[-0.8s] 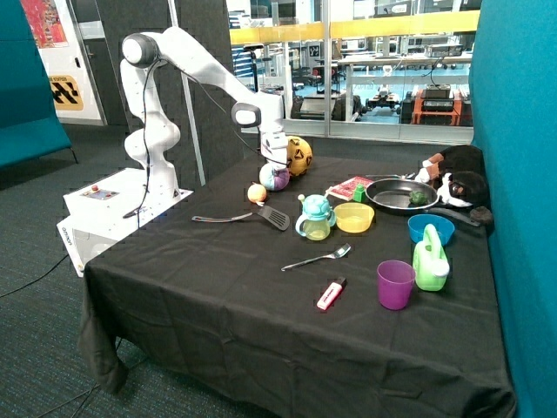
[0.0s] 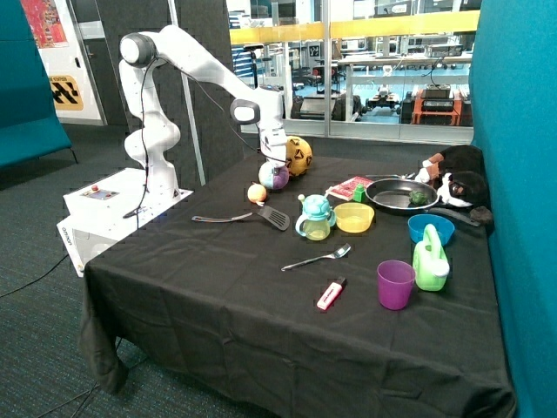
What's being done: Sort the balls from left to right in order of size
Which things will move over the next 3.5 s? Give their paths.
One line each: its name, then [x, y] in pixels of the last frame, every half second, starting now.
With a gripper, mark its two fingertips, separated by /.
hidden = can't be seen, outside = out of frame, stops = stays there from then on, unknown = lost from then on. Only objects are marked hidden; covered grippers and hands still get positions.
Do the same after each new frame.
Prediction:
gripper: [276, 174]/[272, 169] [277, 175]/[271, 168] [278, 170]/[271, 163] [277, 165]/[270, 158] [271, 160]/[266, 153] [264, 157]/[261, 149] [257, 159]/[256, 151] [254, 165]/[254, 156]

